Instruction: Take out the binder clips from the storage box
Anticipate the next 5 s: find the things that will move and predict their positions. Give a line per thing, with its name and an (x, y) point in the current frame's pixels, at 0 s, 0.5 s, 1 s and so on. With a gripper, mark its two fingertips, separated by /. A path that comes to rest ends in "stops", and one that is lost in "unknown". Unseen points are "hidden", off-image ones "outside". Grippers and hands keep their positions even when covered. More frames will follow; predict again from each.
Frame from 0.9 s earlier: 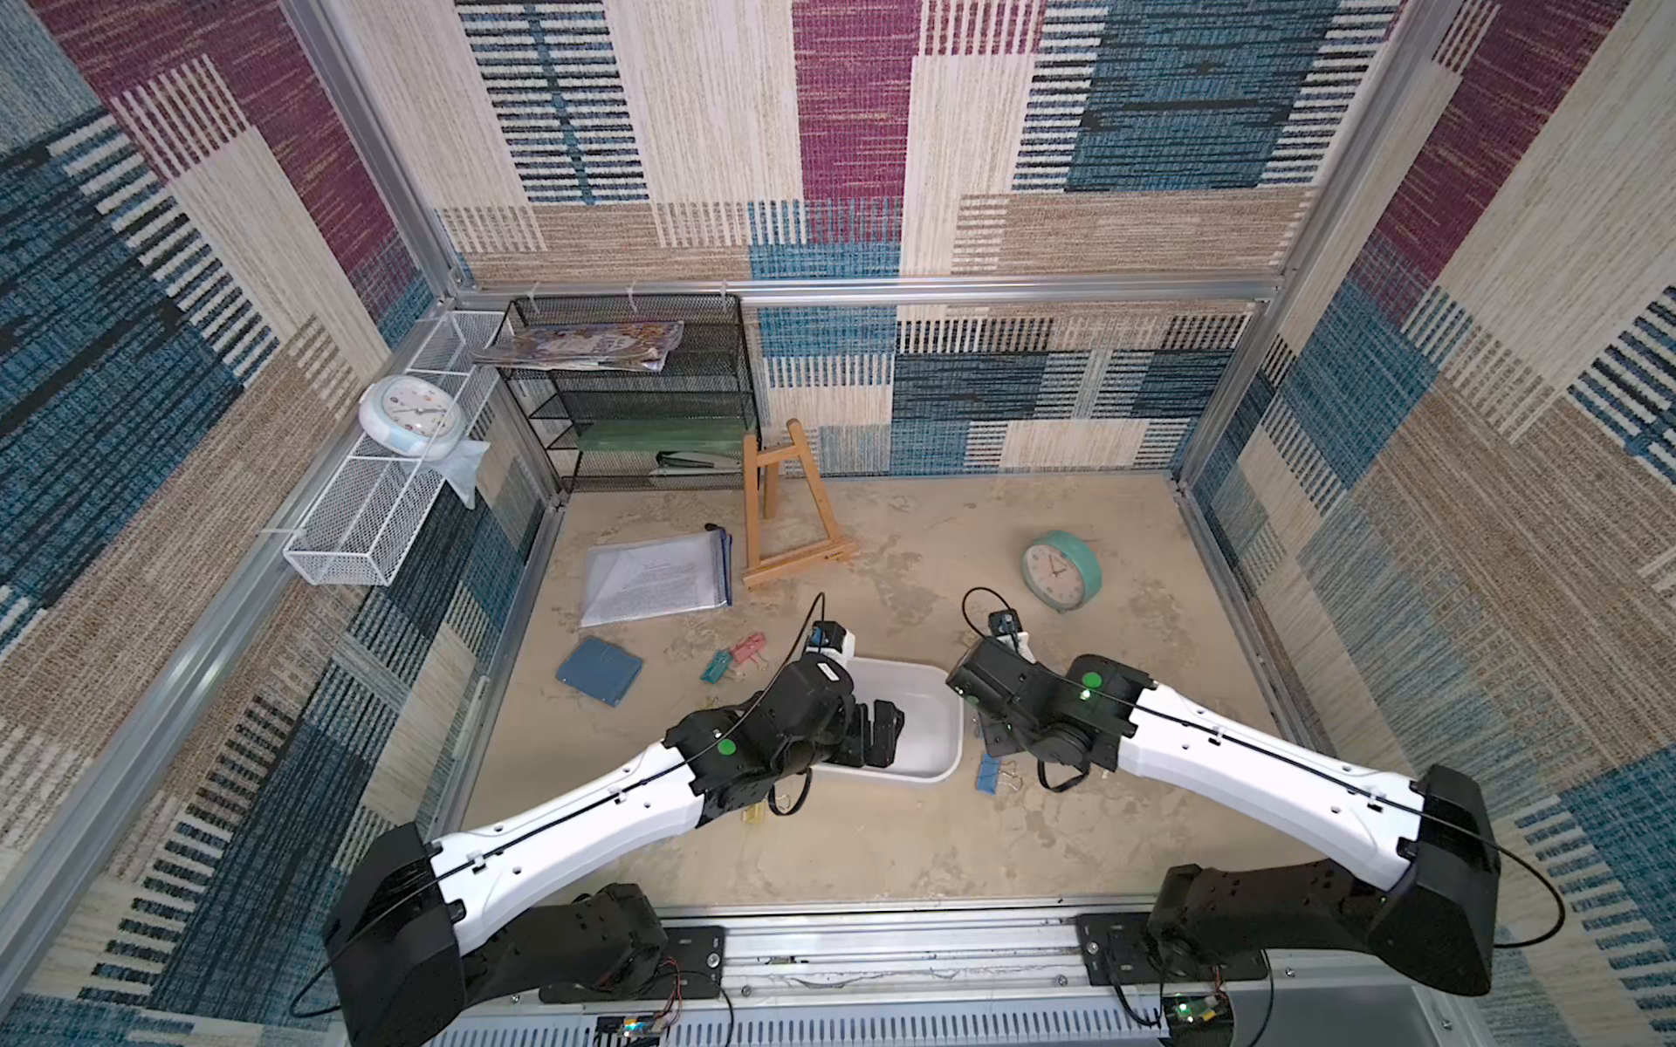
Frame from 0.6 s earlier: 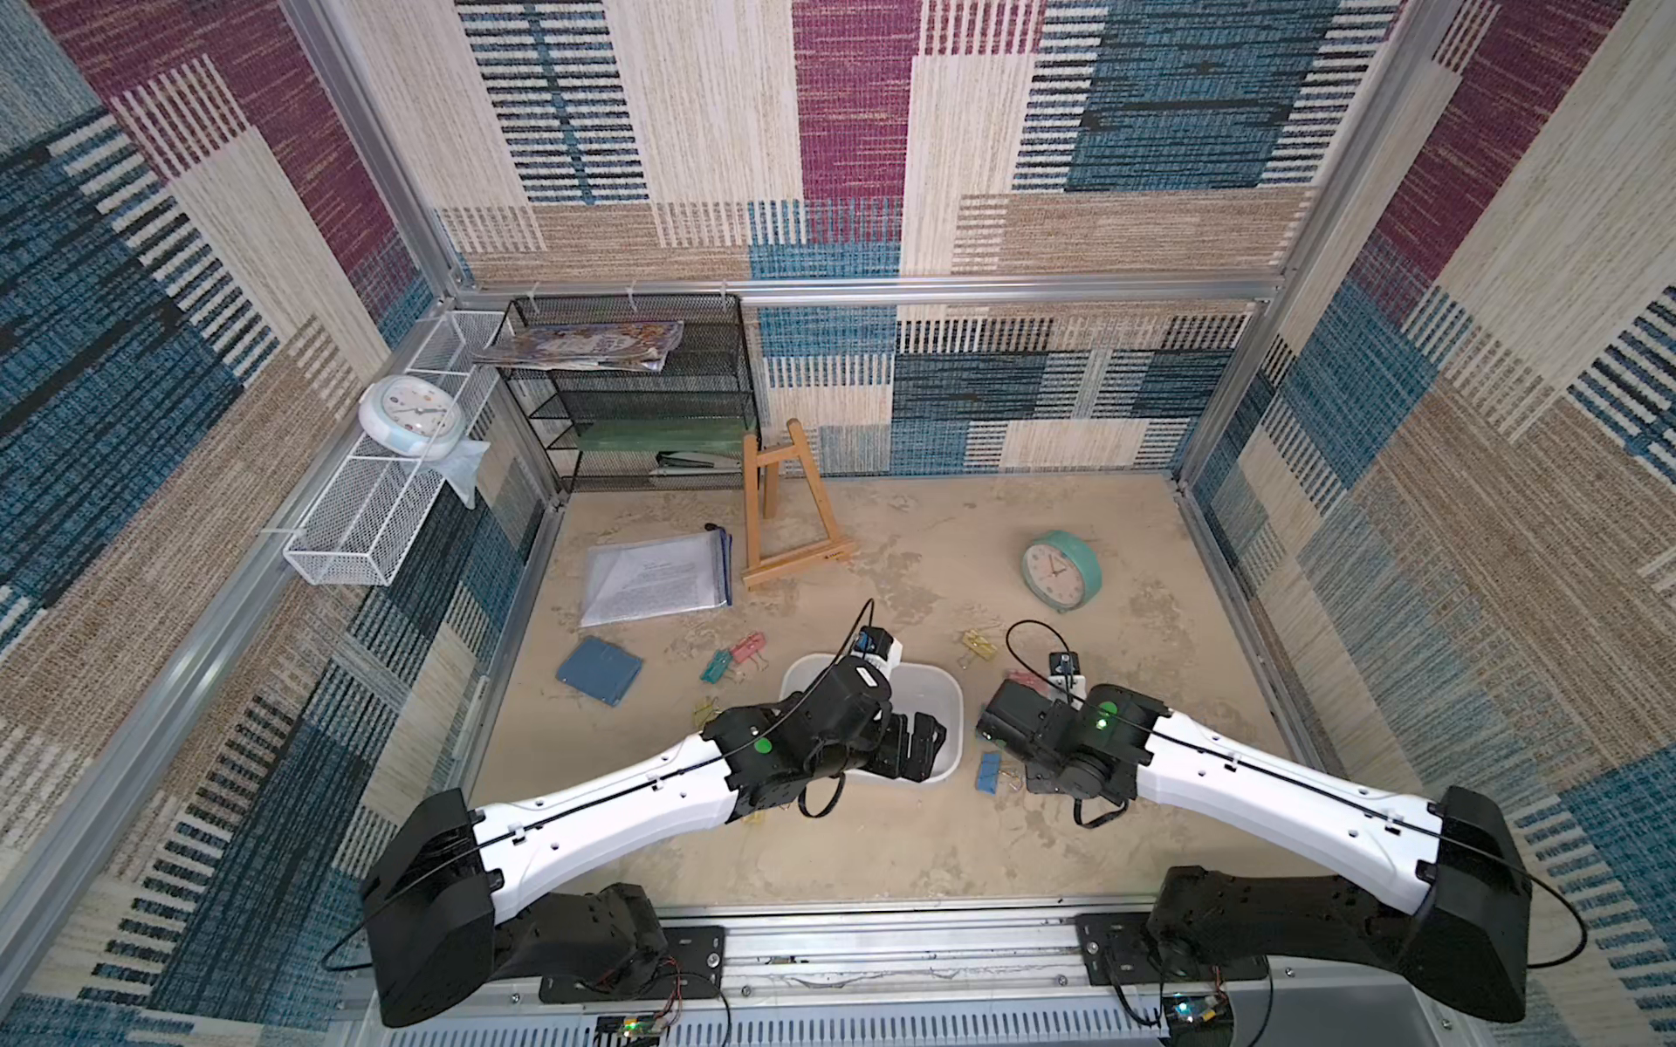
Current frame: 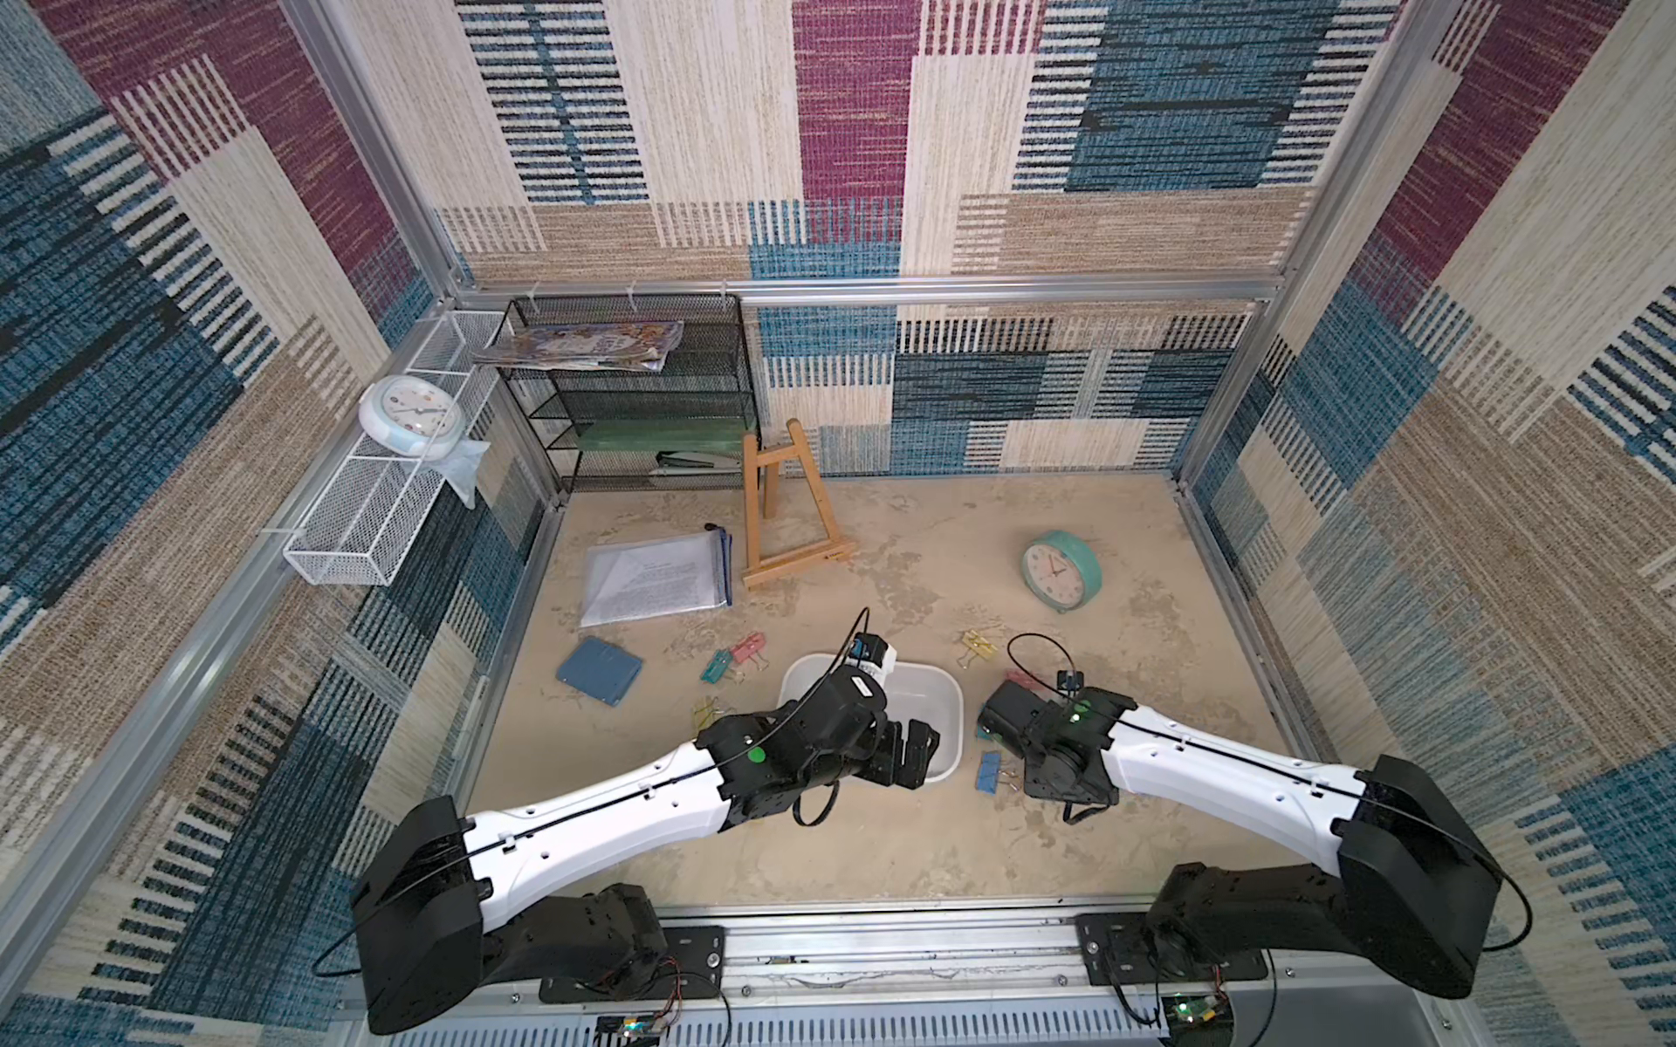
pink binder clip: hidden hidden hidden (877, 741) (879, 740) (889, 735) (900, 729) (921, 784) (939, 829) stops
robot's left gripper: (870, 722)/(937, 740) (865, 714)/(934, 732) (813, 709)/(886, 718) (790, 717)/(862, 722) (797, 729)/(868, 734) (802, 729)/(872, 734) (803, 725)/(873, 731) (809, 735)/(877, 742) (757, 722)/(831, 719) (768, 713)/(807, 710) (764, 710)/(789, 708)
robot's right gripper: (1070, 778)/(1073, 778) (1049, 742)/(1063, 744) (940, 695)/(958, 694) (882, 711)/(900, 707) (873, 726)/(883, 723) (881, 716)/(882, 716) (891, 707)/(893, 706) (922, 776)/(924, 775) (937, 823)/(939, 823) (949, 819)/(952, 819) (948, 802)/(958, 802)

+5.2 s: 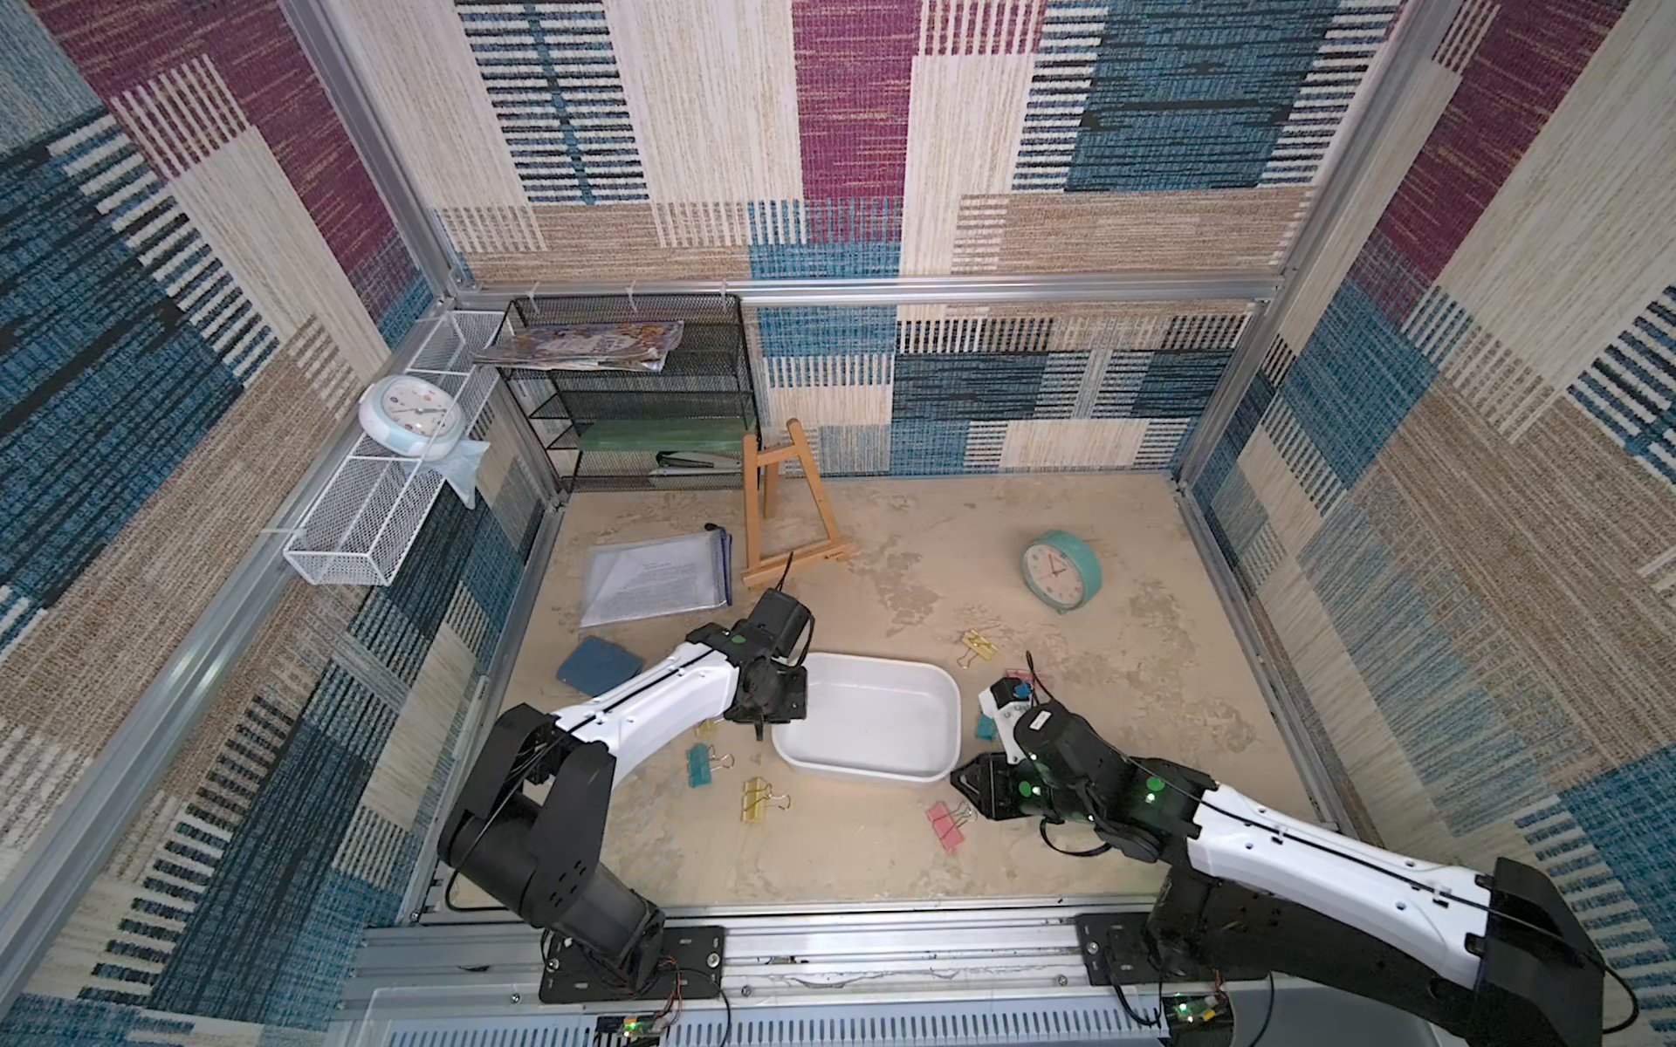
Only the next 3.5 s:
robot's left gripper: (778, 709)/(786, 708) (783, 698)/(789, 698) (781, 697)/(787, 697) (780, 700)/(801, 699) (700, 653)/(762, 642) (571, 662)/(642, 638) (597, 649)/(665, 631) (602, 645)/(668, 627)
robot's right gripper: (952, 779)/(966, 777) (973, 736)/(994, 735) (1025, 669)/(1064, 676) (1128, 629)/(1184, 654) (1123, 622)/(1184, 635) (1096, 612)/(1164, 617) stops

